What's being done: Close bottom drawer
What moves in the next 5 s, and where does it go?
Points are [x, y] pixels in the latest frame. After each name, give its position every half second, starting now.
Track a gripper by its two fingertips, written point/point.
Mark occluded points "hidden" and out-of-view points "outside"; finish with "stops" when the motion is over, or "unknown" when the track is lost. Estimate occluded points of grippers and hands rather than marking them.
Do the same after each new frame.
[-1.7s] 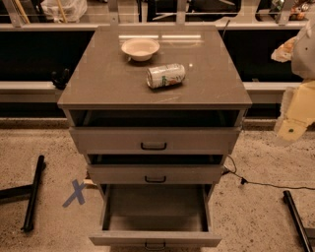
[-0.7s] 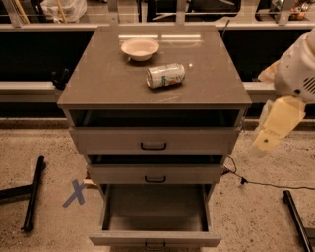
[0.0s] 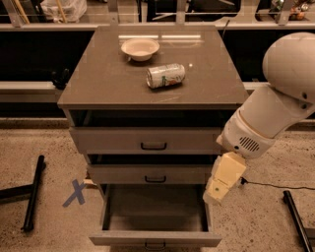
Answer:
robot gripper with yellow fingers: [212, 204]/[206, 197] [208, 209]/[204, 203] [206, 226]/[202, 220] [205, 243]/[201, 238] [203, 249]/[199, 245] [202, 250]/[198, 250] [199, 250]/[196, 250] [197, 250]/[193, 250] [195, 250]/[192, 250] [194, 250]/[191, 250] [192, 250]/[190, 250]

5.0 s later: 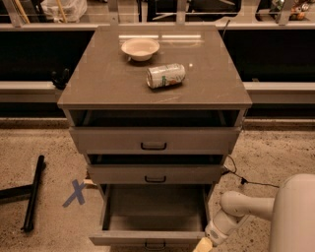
grey bottom drawer with black handle: [155, 218] [155, 218] [155, 218] [155, 218] [155, 218] [155, 213] [155, 211] [155, 209] [155, 206] [155, 202] [155, 198]
robot gripper with yellow fingers: [192, 250]/[190, 250] [192, 250]/[189, 250] [191, 250]/[188, 250] [190, 250]/[187, 250] [188, 250]/[185, 250] [188, 250]/[185, 250] [188, 249]/[185, 247] [187, 243]/[186, 239] [187, 233]/[186, 230] [185, 224]/[184, 220] [182, 215]/[181, 212]

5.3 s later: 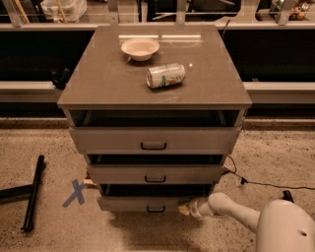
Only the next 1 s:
robot gripper with yellow fingers: [180, 210]/[179, 206] [179, 206]/[178, 203] [179, 203]/[178, 200]

